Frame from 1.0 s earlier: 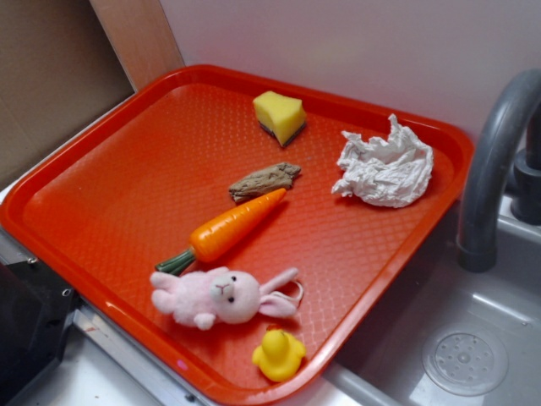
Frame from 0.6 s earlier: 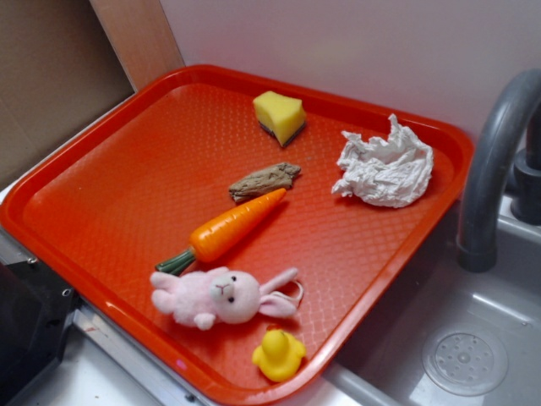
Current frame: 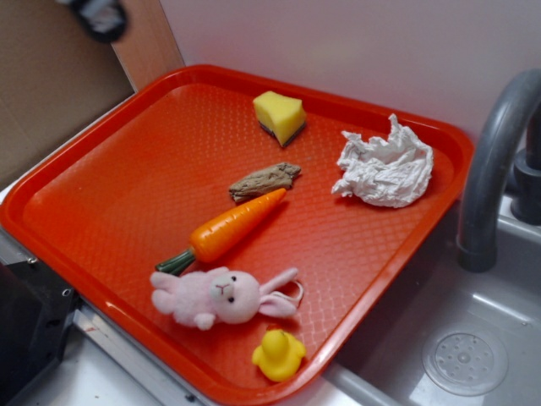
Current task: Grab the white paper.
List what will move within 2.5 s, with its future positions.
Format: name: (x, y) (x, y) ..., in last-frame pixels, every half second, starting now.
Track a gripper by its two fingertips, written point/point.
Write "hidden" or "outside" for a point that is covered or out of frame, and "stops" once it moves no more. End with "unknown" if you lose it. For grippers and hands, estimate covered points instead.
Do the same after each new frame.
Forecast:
crumpled white paper: (385, 167) (385, 167) (385, 167) (386, 167) (387, 169) (310, 125)
black robot gripper: (111, 38)/(106, 0) (266, 107)/(260, 36) (352, 176)/(347, 98) (385, 200)/(381, 127) (396, 211)/(390, 155) (331, 154)/(323, 120)

